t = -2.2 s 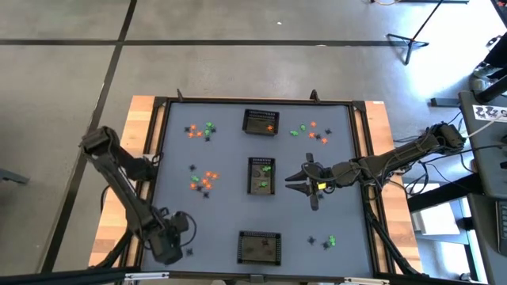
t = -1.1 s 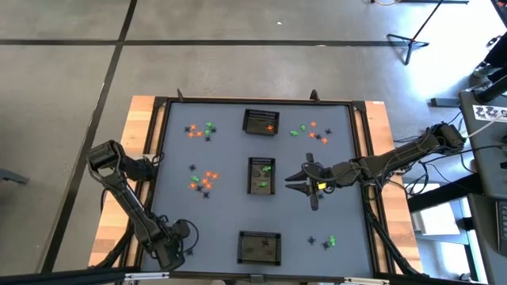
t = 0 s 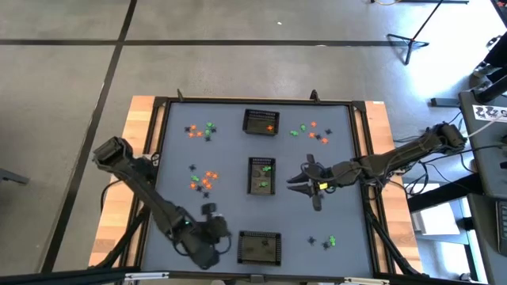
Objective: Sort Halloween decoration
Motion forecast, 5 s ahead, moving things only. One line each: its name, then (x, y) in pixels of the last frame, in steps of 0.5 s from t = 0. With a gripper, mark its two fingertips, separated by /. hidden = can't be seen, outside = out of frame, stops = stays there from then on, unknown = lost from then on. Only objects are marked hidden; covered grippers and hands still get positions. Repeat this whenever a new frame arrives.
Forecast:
orange toy spider: hidden hidden (320, 186) (320, 186) (320, 186) hidden hidden hidden hidden hidden (280, 137)
robot's left gripper: (228, 234)/(228, 234) (254, 235)/(254, 235) (257, 245)/(256, 245) (260, 237)/(259, 242) (266, 228)/(265, 233) (266, 222)/(265, 227) (253, 210)/(252, 215) stops
robot's right gripper: (288, 188)/(288, 183) (309, 191)/(310, 187) (318, 193)/(320, 189) (322, 191)/(324, 187) (324, 191)/(327, 186) (321, 188)/(327, 180) (321, 187)/(325, 181) (323, 186)/(323, 186) (321, 185)/(321, 185) (303, 170)/(303, 170) (282, 134)/(282, 134)

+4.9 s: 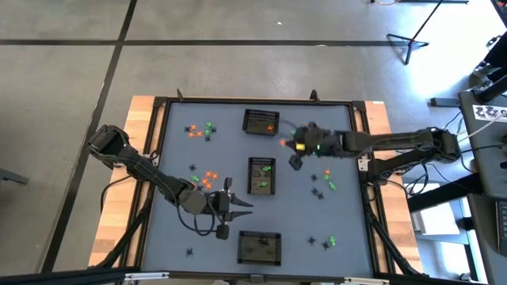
orange toy spider: (283, 142) (271, 116) (264, 129) stops
robot's left gripper: (253, 207)/(252, 212) (253, 205)/(253, 209) (253, 205)/(253, 210) (241, 202)/(241, 206) (218, 211)/(218, 215) (199, 225)/(200, 229) (194, 232)/(195, 236) (190, 246)/(190, 251) (192, 250)/(192, 254) (191, 249)/(192, 253) (191, 249)/(191, 249)
robot's right gripper: (285, 142)/(285, 142) (275, 116)/(275, 116) (271, 121)/(274, 116) (273, 138)/(274, 133) (280, 173)/(280, 166) (285, 186)/(286, 179) stops

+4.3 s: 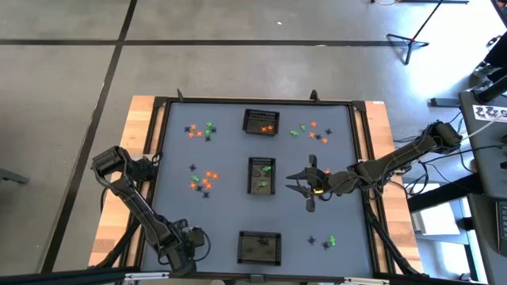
black toy spider: hidden hidden hidden hidden hidden hidden hidden (226, 239) (237, 240) (257, 240) (260, 243)
robot's left gripper: (191, 249)/(192, 253) (191, 250)/(191, 250) (192, 244)/(192, 244) (187, 250)/(187, 250) (183, 249)/(184, 257) (184, 249)/(184, 256) (184, 251)/(184, 251) (211, 234)/(211, 234) (252, 246)/(252, 246) (259, 235)/(259, 235) (258, 235)/(257, 241)

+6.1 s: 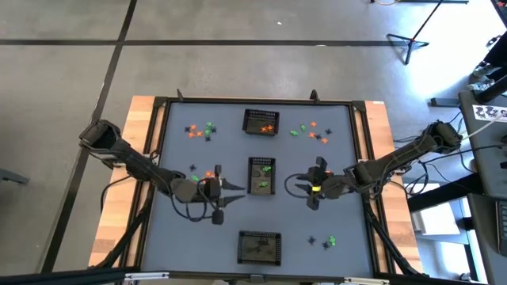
green toy skull: hidden hidden hidden hidden hidden hidden (270, 173) (262, 170) (256, 171) stops
robot's left gripper: (245, 190)/(245, 195) (247, 180)/(248, 185) (248, 176)/(249, 181) (248, 180)/(248, 186) stops
robot's right gripper: (296, 185)/(298, 179) (321, 188)/(325, 184) (331, 185)/(336, 182) (330, 188)/(335, 185) (328, 186)/(329, 185) (302, 179)/(303, 177) (266, 176)/(267, 174) (263, 173)/(264, 171) (272, 169)/(275, 163) (306, 151)/(311, 146) (320, 144)/(326, 142)

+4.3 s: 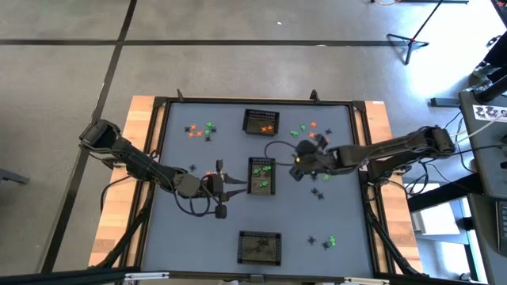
orange toy spider: (324, 140) hidden hidden hidden hidden hidden (290, 135) (273, 126) (266, 122) (265, 125) (264, 127)
robot's left gripper: (246, 184)/(247, 189) (246, 184)/(247, 189) (246, 184)/(247, 189) (246, 183)/(247, 188) (246, 183)/(247, 188) (246, 183)/(247, 188) (243, 163)/(245, 168) (220, 137)/(223, 140) (205, 136)/(208, 139) (196, 135)/(199, 138) (190, 134)/(194, 136)
robot's right gripper: (293, 154)/(298, 149) (317, 145)/(323, 142) (326, 142)/(332, 140) (322, 145)/(327, 143) (324, 144)/(324, 144) (320, 143)/(320, 143) (292, 137)/(292, 137) (275, 127)/(275, 127) (270, 123)/(270, 123) (268, 128)/(271, 122) (275, 137)/(277, 131)

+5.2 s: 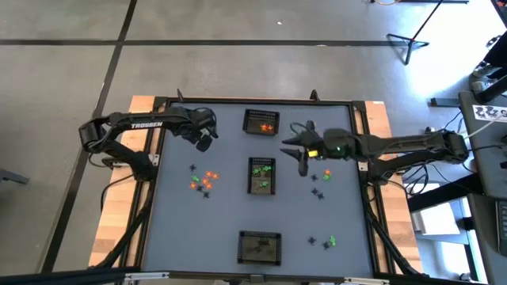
robot's left gripper: (191, 133)/(195, 136) (190, 132)/(196, 137) (191, 136)/(196, 140) (192, 137)/(196, 141) (194, 140)/(194, 140) (195, 138)/(195, 138) (192, 139)/(195, 142) (189, 143)/(194, 146) (192, 143)/(192, 143) (206, 135)/(206, 136) (247, 126)/(247, 126)
robot's right gripper: (281, 149)/(283, 142) (284, 163)/(286, 156) stops

